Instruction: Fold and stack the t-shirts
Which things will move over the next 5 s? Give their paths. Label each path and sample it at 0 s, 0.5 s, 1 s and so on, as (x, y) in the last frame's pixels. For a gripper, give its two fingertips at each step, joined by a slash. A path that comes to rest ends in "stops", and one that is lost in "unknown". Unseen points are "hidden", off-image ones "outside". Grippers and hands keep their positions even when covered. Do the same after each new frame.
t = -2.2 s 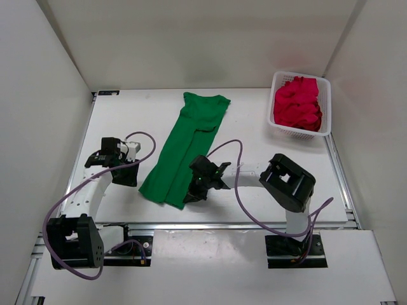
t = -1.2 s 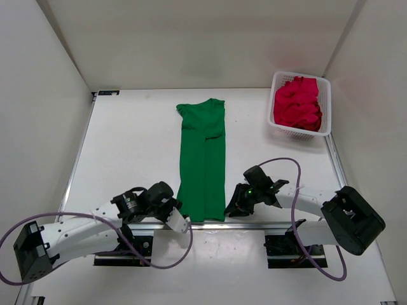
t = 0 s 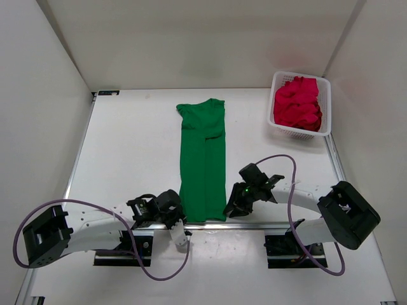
green t-shirt: (202, 159) (202, 158) (202, 148) (202, 139) (203, 136) stops
robot's left gripper: (182, 209)/(182, 209) (183, 203)/(183, 203) (181, 174)/(181, 174) (183, 144)/(183, 144) (183, 138)/(183, 138) (182, 130)/(185, 135) (168, 137)/(173, 146) (161, 148)/(175, 157) (172, 168)/(183, 169) (180, 169)/(185, 170) (183, 168)/(183, 168)
robot's right gripper: (224, 212)/(229, 215) (224, 212)/(224, 212) (223, 179)/(223, 179) (226, 139)/(226, 139) (223, 131)/(223, 131) (231, 122)/(233, 125) (231, 139)/(237, 142) (224, 155)/(232, 158) (227, 157)/(234, 161) (226, 158)/(233, 161) (224, 164)/(230, 167)

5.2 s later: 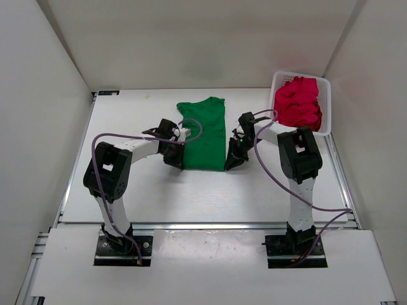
green t-shirt: (203, 135) (202, 135) (198, 139) (194, 142) (193, 142) (193, 143) (192, 143) (192, 143) (192, 142) (191, 148) (192, 153)
robot's left gripper: (183, 168)/(183, 168) (177, 169)/(177, 169) (171, 172)/(171, 172) (166, 174)/(166, 174) (164, 164)/(165, 165) (159, 186)/(163, 187) (155, 173)/(163, 175) (159, 175)/(167, 176) (166, 175)/(166, 175) (165, 182)/(165, 182) (163, 186)/(163, 186)
robot's right gripper: (225, 168)/(226, 169) (226, 169)/(226, 169) (226, 170)/(226, 170) (225, 170)/(226, 171) (217, 162)/(221, 163) (216, 171)/(222, 173) (211, 177)/(219, 179) (211, 180)/(217, 181) (212, 178)/(212, 178) (215, 173)/(215, 173) (222, 179)/(222, 179)

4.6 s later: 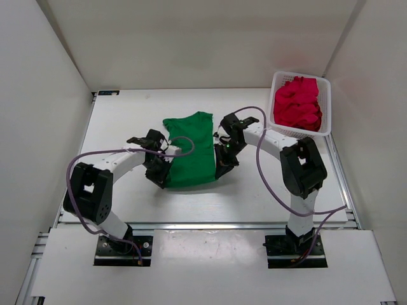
green t-shirt: (190, 151) (193, 154) (191, 148) (193, 145) (195, 141) stops
robot's left gripper: (163, 187)/(163, 187) (163, 178)/(163, 178) (159, 149)/(159, 149) (166, 133)/(166, 133) (169, 126)/(171, 126) (163, 121)/(170, 123) (174, 123)/(181, 125) (169, 119)/(184, 123) (159, 151)/(172, 156) (162, 156)/(173, 158) (167, 157)/(177, 158)
robot's right gripper: (216, 177)/(216, 177) (221, 170)/(221, 170) (211, 140)/(211, 140) (214, 127)/(214, 127) (215, 120)/(218, 122) (218, 118)/(218, 118) (213, 125)/(213, 125) (222, 125)/(223, 126) (219, 131)/(225, 132) (227, 152)/(237, 153) (214, 150)/(222, 150)

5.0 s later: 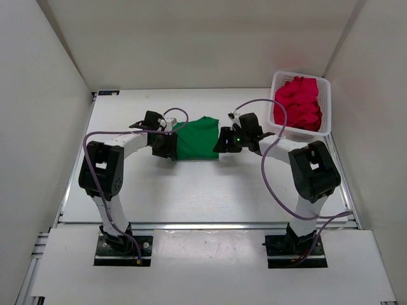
green t-shirt: (195, 140) (195, 140) (196, 140) (195, 144) (195, 146) (195, 146) (189, 142) (161, 130) (123, 114) (110, 109) (107, 108)
robot's left gripper: (167, 157)/(177, 158) (175, 158)/(177, 158) (175, 158)/(175, 158) (164, 162)/(174, 164) (167, 142)/(182, 143) (170, 149)/(186, 149) (182, 147)/(183, 147) (144, 130)/(146, 130) (109, 113)/(110, 113) (93, 108)/(95, 108) (77, 107)/(95, 109)
robot's right gripper: (214, 150)/(222, 150) (214, 155)/(220, 155) (217, 155)/(217, 155) (218, 161)/(222, 161) (221, 145)/(225, 145) (220, 150)/(224, 150) (219, 149)/(222, 150) (237, 132)/(242, 133) (237, 141)/(242, 141) (235, 134)/(241, 134) (232, 134)/(238, 133)

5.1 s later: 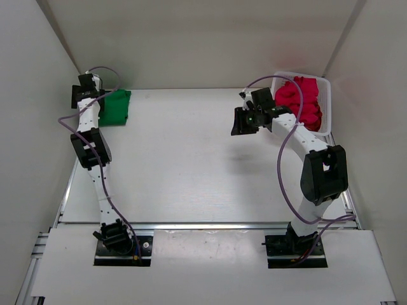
crimson t-shirt: (297, 103) (297, 103) (297, 103) (296, 103) (297, 103) (296, 104) (294, 91) (292, 75) (261, 108) (227, 149) (214, 163)
robot's left gripper: (77, 107)/(95, 109) (116, 101)/(134, 104) (168, 129)/(182, 134) (164, 143)/(178, 147) (164, 141)/(179, 146) (163, 141)/(178, 145) (162, 141)/(177, 146) (160, 140)/(175, 144) (142, 132)/(158, 134) (127, 130)/(145, 131) (153, 145)/(169, 149)
robot's right gripper: (232, 134)/(238, 133) (251, 109)/(260, 110) (303, 110)/(318, 116) (310, 116)/(310, 116) (322, 93)/(326, 95) (305, 112)/(314, 115) (310, 117)/(310, 117) (312, 24)/(312, 24) outside (220, 79)/(239, 79) (215, 130)/(230, 126)

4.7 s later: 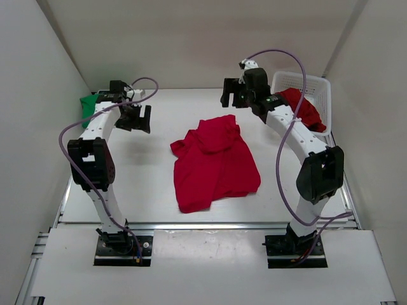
crimson t-shirt: (214, 163) (214, 163) (210, 157) (198, 139) (195, 133) (184, 120) (183, 111) (200, 111) (208, 117) (201, 134) (196, 146)
robot's left gripper: (133, 130)/(150, 132) (160, 154)/(175, 159) (175, 168)/(177, 169) (152, 136)/(152, 136) (143, 114)/(143, 114) (127, 36)/(127, 36) (173, 60)/(173, 60) (209, 71)/(209, 71) (181, 67)/(185, 71) (147, 114)/(161, 118) (148, 135)/(162, 139)
robot's right gripper: (221, 100)/(240, 99) (216, 145)/(231, 140) (241, 170)/(256, 169) (254, 161)/(254, 161) (248, 130)/(248, 130) (229, 73)/(229, 73) (193, 106)/(193, 106) (193, 101)/(200, 93) (226, 82)/(238, 76) (221, 130)/(234, 123) (225, 163)/(231, 159)

